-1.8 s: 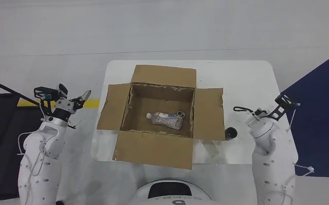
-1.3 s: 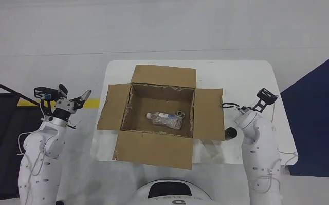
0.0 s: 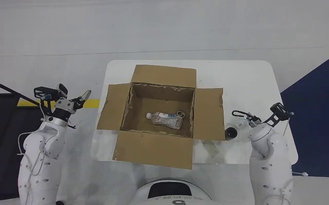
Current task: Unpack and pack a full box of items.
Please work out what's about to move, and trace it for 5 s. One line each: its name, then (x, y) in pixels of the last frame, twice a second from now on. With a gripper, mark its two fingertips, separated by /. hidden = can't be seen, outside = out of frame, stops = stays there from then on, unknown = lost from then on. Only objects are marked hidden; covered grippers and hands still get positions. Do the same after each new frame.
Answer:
clear plastic water bottle: (166, 119) (166, 119) (166, 119) (166, 119) (166, 119) (166, 119) (166, 119) (163, 119) (158, 117) (158, 105) (181, 95)
robot's right gripper: (247, 112)/(269, 135) (250, 111)/(261, 123) (220, 103)/(231, 108) (208, 103)/(231, 111) (162, 125)/(186, 105) (144, 126)/(165, 105) (150, 127)/(169, 106) (155, 122)/(170, 107) (153, 114)/(161, 107) (144, 105)/(153, 97) (188, 86)/(198, 82)

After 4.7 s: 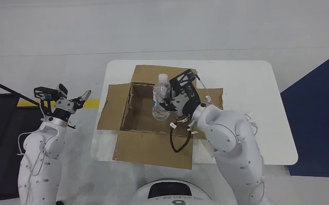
clear plastic water bottle: (161, 98) (193, 93) (261, 103) (283, 108) (275, 110) (266, 112) (264, 117) (263, 120) stops
white tube with teal label: (242, 121) hidden (242, 121) (241, 121) (239, 121) (236, 120) stops
robot's right gripper: (154, 95)/(165, 88) (188, 86)/(198, 82) (264, 81)/(270, 86) (289, 103)/(296, 111) (272, 99)/(283, 107) (263, 105)/(273, 112) (258, 106)/(277, 120) (261, 102)/(284, 122) (253, 89)/(272, 97) (172, 123)/(192, 107) (162, 116)/(179, 105)

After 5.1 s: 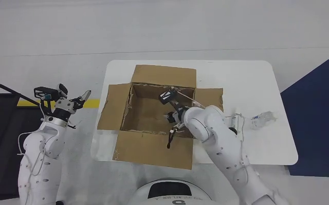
round metal flange: hidden hidden hidden hidden hidden hidden hidden (165, 109) (162, 98) (169, 100) (170, 108)
robot's right gripper: (163, 117)/(178, 106) (172, 113)/(184, 106) (169, 114)/(180, 106) (175, 117)/(186, 109) (173, 116)/(184, 109) (177, 115)/(187, 109) (175, 114)/(176, 113) (170, 111)/(171, 110) (164, 97)/(166, 97) (173, 95)/(175, 94) (169, 100)/(169, 100)

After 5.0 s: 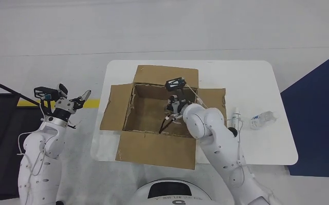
round metal flange: (170, 108) (169, 110) hidden hidden (157, 112) (159, 112) (160, 112) (160, 112) (163, 109) (203, 92) (242, 89)
robot's right gripper: (169, 100)/(169, 100) (166, 105)/(174, 102) (162, 107)/(173, 102) (167, 108)/(173, 104) (170, 102)/(170, 102) (166, 109)/(169, 108) (154, 114)/(174, 105) (157, 113)/(168, 108) (163, 106)/(164, 106) (197, 85)/(198, 85) (255, 89)/(256, 89)

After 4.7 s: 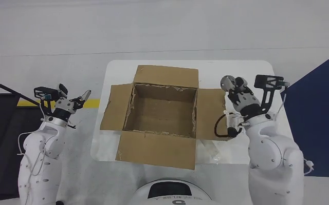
round metal flange: (228, 84) (252, 93) (260, 117) (269, 140) (260, 141) (256, 142) stops
robot's right gripper: (230, 79)/(231, 79) (255, 89)/(256, 89) (258, 119)/(259, 119) (269, 136)/(270, 136) (256, 139)/(257, 139) (256, 138)/(257, 138) (253, 137)/(262, 140) (272, 132)/(284, 139) (273, 132)/(288, 141) (273, 132)/(288, 141) (259, 144)/(275, 150)

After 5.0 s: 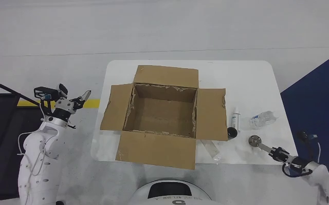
round metal flange: (255, 141) (255, 141) (255, 141) (262, 142) (275, 144) (267, 132) (227, 118) (186, 115) (170, 108) (170, 104) (176, 106)
robot's right gripper: (259, 144)/(275, 150) (249, 141)/(264, 147) (251, 137)/(261, 141) (262, 141)/(262, 141) (280, 144)/(280, 144) (272, 129)/(272, 129) (228, 118)/(228, 117) (183, 108)/(184, 108) (169, 103)/(169, 103) (172, 105)/(173, 105) (176, 103)/(178, 103)

